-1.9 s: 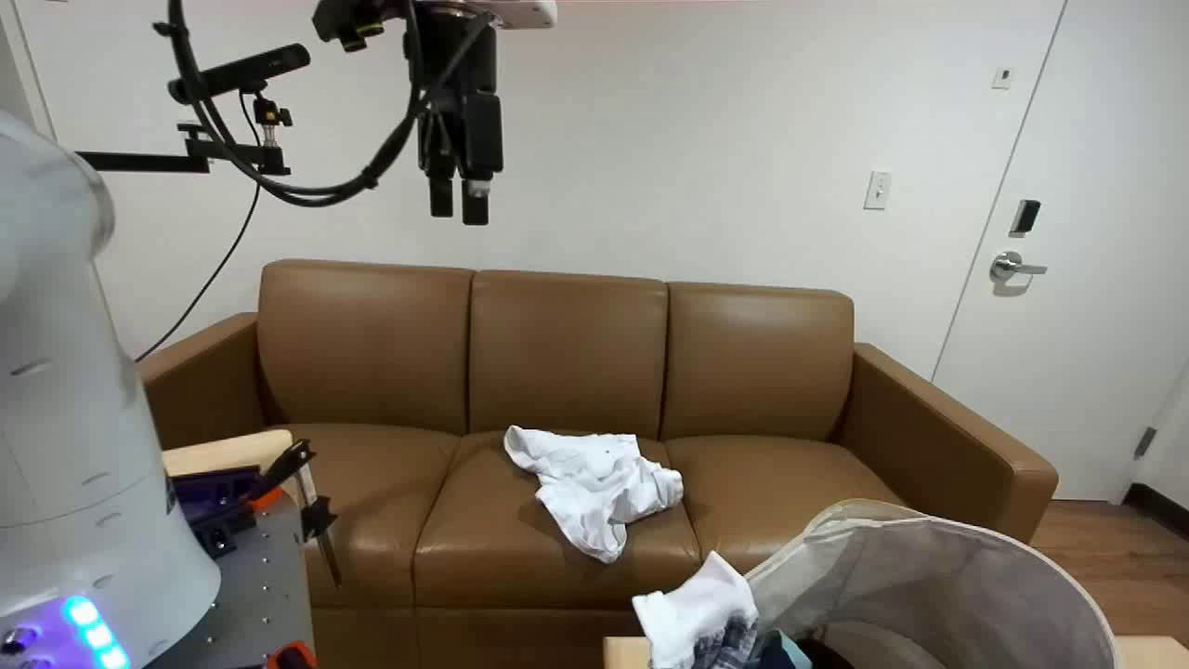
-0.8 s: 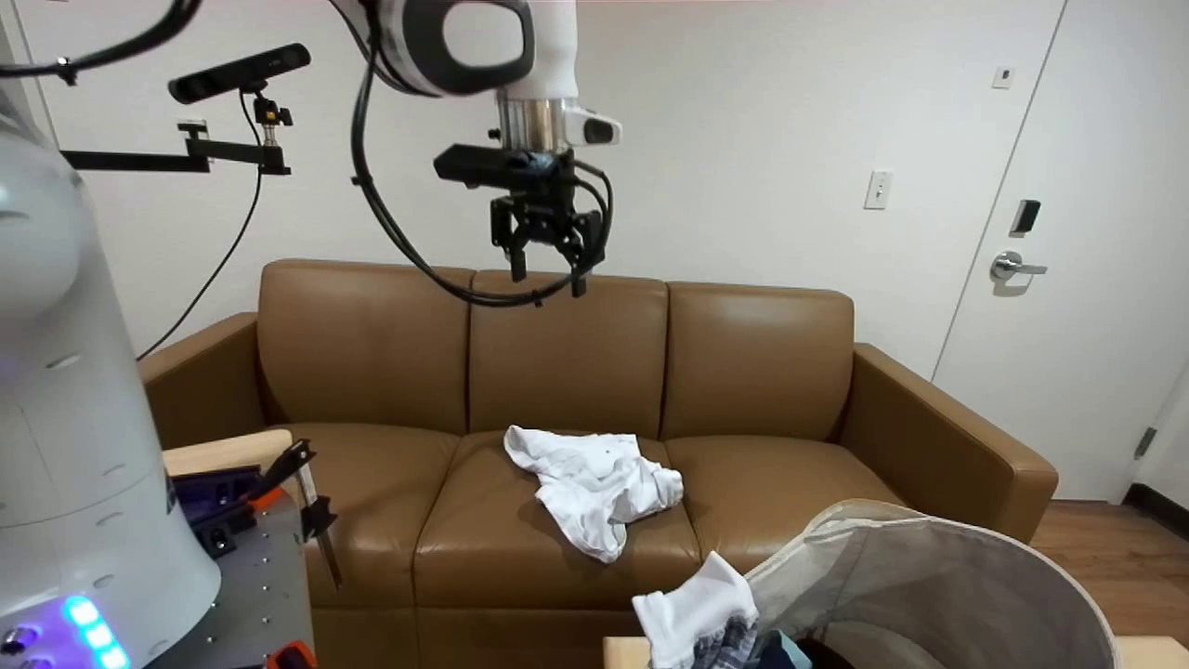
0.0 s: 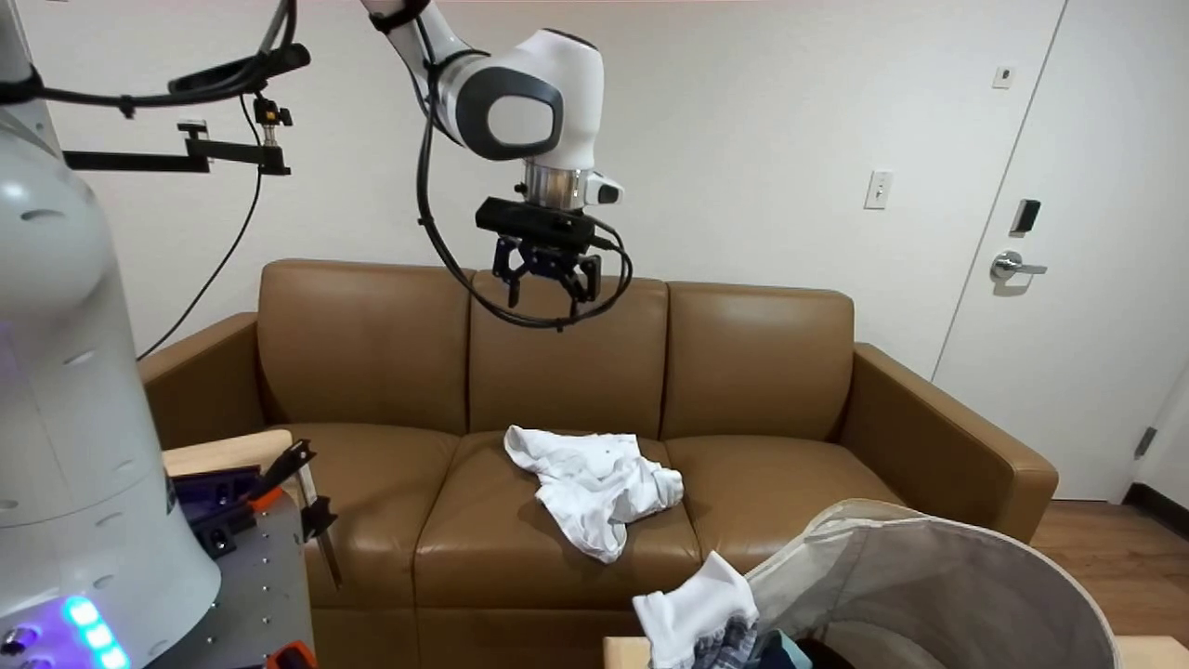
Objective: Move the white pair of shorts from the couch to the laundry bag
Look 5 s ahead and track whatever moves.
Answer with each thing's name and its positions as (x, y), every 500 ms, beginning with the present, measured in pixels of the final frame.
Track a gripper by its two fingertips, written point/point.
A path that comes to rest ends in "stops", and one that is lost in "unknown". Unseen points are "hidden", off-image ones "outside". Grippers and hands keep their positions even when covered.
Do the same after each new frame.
white shorts: (594, 485) (594, 485) (594, 485) (594, 485) (594, 485) (594, 485) (594, 488) (592, 495) (592, 501) (603, 502) (619, 500)
gripper: (571, 322)/(516, 307) (564, 358)/(515, 342) (574, 435)/(530, 427) (578, 435)/(536, 429) (594, 459)/(557, 465) (591, 481)/(564, 499) (577, 481)/(556, 504) (572, 497)/(557, 511) (564, 509)/(560, 512) (594, 496)/(591, 497) (619, 475)/(616, 476)

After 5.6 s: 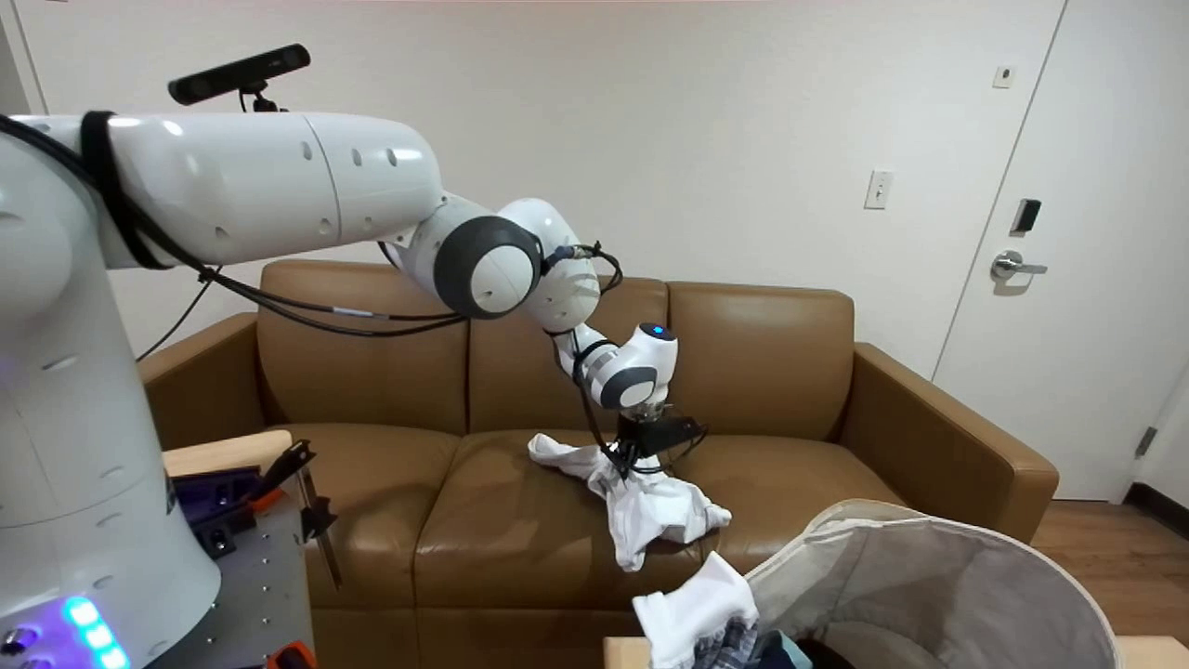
white shorts: (639, 498) (672, 480) (704, 463) (716, 444) (747, 381) (717, 383) (704, 404) (699, 426) (699, 413) (862, 395) (928, 429)
gripper: (624, 475)/(622, 476) (700, 404)/(697, 405) (707, 390)/(704, 392) (719, 367)/(716, 368) (741, 292)/(739, 294) (734, 290)/(731, 292) (730, 316)/(726, 318) (726, 319)/(723, 320) (735, 312)/(731, 313) (904, 261)/(899, 263) (1042, 241)/(1037, 244)

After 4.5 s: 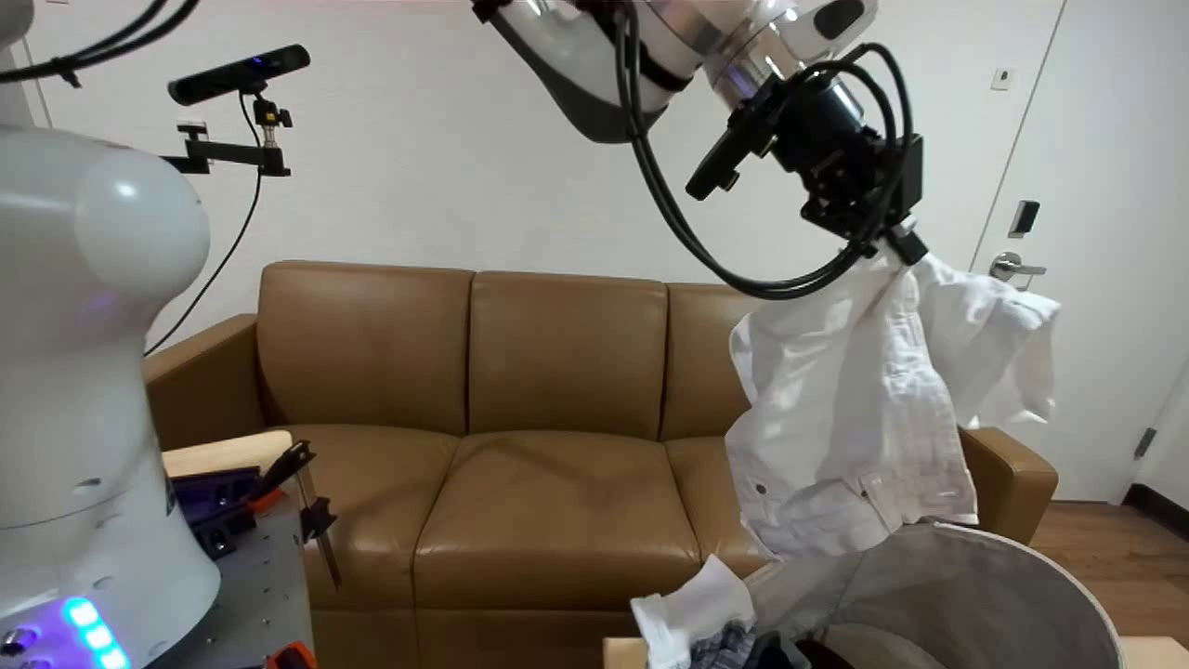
white shorts: (873, 394) (925, 433) (838, 494) (720, 542) (740, 580) (807, 635) (833, 642) (845, 623) (846, 613) (823, 597) (795, 591)
gripper: (918, 257)/(913, 259) (1043, 244)/(1037, 247) (853, 287)/(855, 292) (760, 307)/(764, 312) (795, 382)/(800, 383) (987, 530)/(991, 527) (987, 534)/(991, 530) (956, 469)/(956, 464) (932, 471)/(931, 466) (848, 432)/(847, 427) (807, 422)/(806, 418)

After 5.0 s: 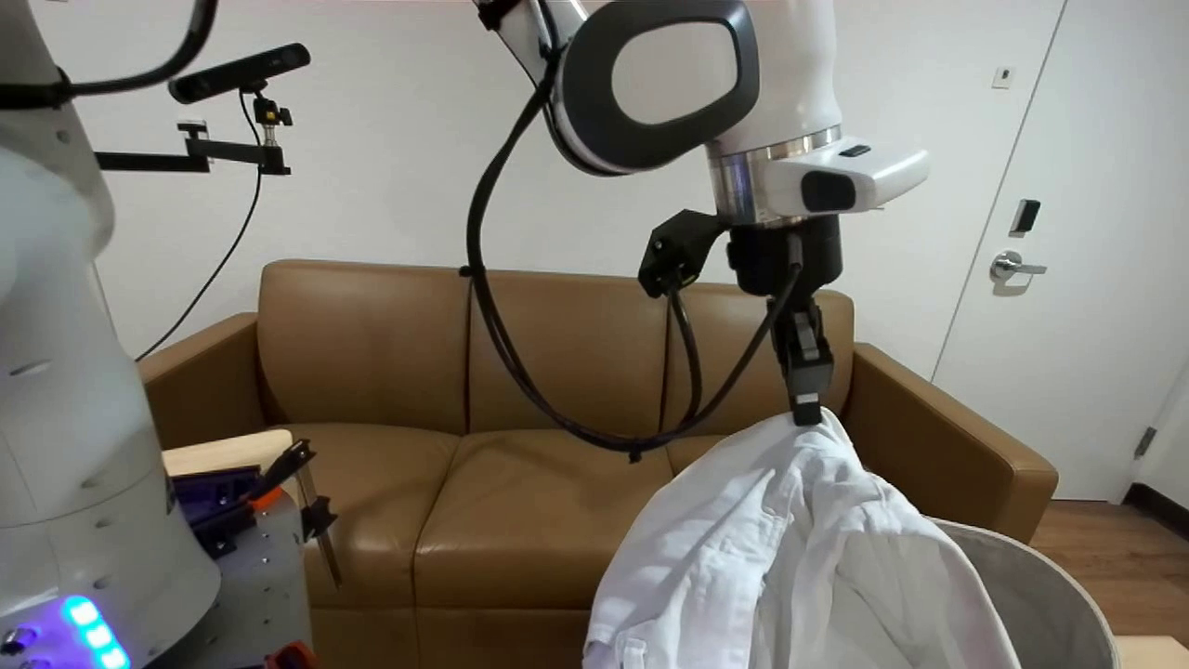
white shorts: (795, 591) (764, 587) (758, 613) (753, 641) (734, 649) (729, 652) (716, 665) (724, 667) hidden hidden (762, 665)
beige laundry bag: (901, 613) (901, 613) (899, 613) (898, 613) (897, 613) (896, 613) (889, 613) (883, 613) (878, 618) (874, 622) (882, 617)
gripper: (807, 422)/(806, 418) (761, 410)/(760, 406) (759, 427)/(758, 423) (902, 644)/(897, 636) outside outside outside outside outside outside outside

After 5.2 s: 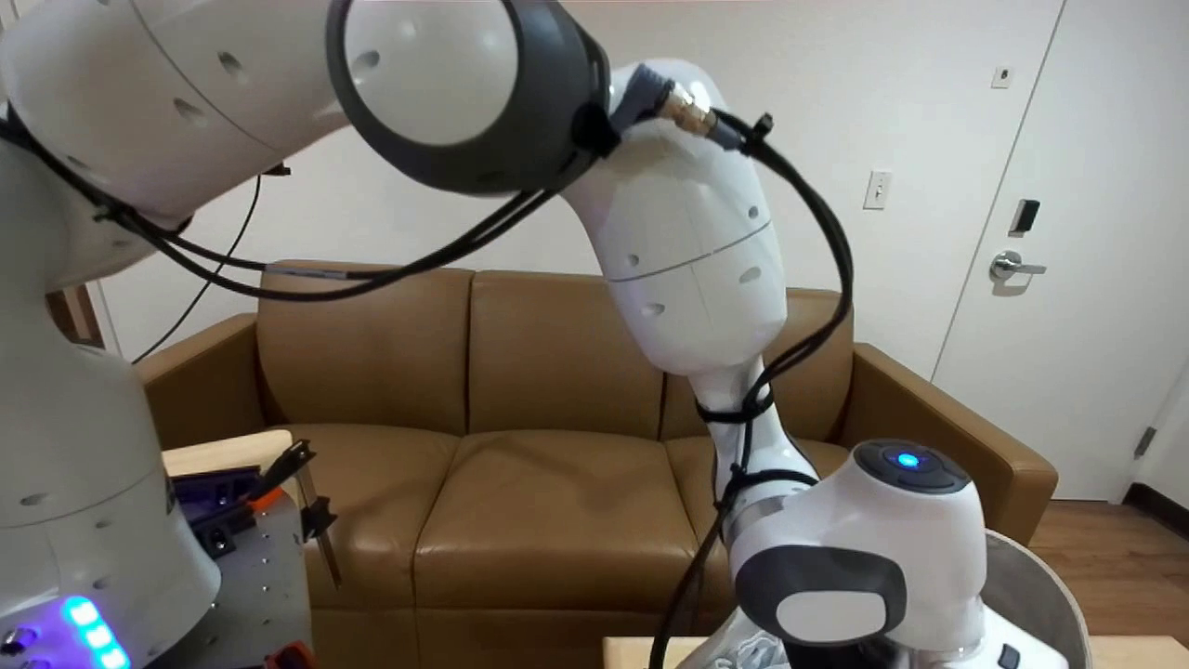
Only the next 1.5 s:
gripper: outside outside/(962, 591) (940, 490)/(861, 434) (749, 493)/(699, 443)

